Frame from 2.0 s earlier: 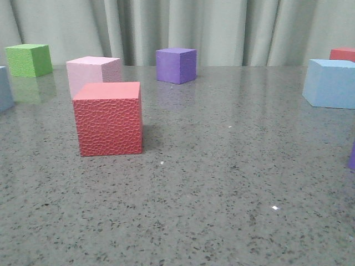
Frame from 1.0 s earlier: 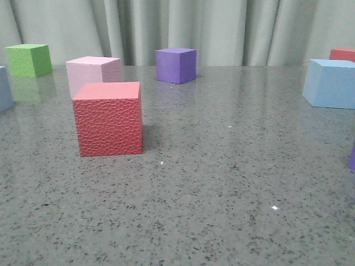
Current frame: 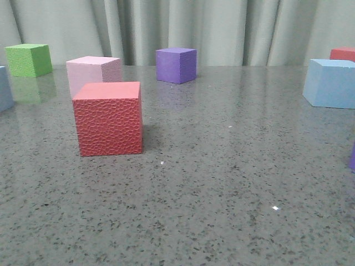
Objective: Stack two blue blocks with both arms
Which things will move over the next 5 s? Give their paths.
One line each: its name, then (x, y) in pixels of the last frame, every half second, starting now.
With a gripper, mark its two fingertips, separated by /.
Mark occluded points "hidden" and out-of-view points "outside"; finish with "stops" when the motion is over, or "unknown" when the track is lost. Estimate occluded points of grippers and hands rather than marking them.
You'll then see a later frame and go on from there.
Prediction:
light blue block: (332, 83) (332, 83) (332, 83) (332, 83) (332, 83) (332, 83) (332, 83) (334, 83) (313, 76) (234, 73) (199, 74)
robot's right gripper: outside outside outside outside outside (319, 52)/outside (313, 73)/outside (319, 73)/(354, 77) (303, 66)/(338, 70) (215, 59)/(246, 69) (185, 62)/(214, 72)

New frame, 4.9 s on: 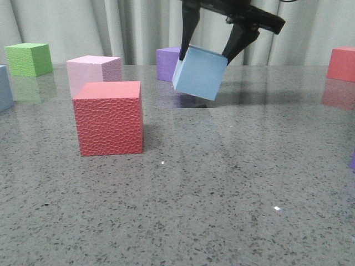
light blue block: (200, 73) (196, 78) (191, 82) (188, 86) stops
light blue block: (0, 90) (0, 90) (0, 90) (0, 90) (0, 90) (0, 90) (0, 90) (0, 90) (0, 88) (6, 49) (67, 1)
robot's left gripper: outside outside outside outside outside outside outside outside outside outside/(5, 19) outside
robot's right gripper: (186, 57)/(215, 68) (180, 60)/(211, 72) (173, 45)/(213, 62) (193, 7)/(240, 25) outside/(343, 3) outside outside stops

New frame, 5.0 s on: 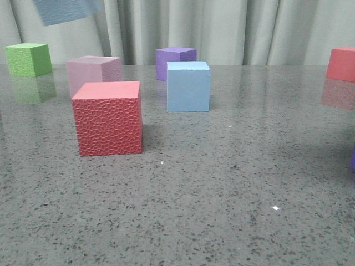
light blue block: (67, 1) (163, 16) (169, 26) (175, 35) (180, 42) (181, 45) stops
robot's left gripper: outside outside (165, 16)/(196, 2) (166, 21)/(196, 9) (164, 22)/(199, 8) (164, 6)/outside outside outside outside outside outside

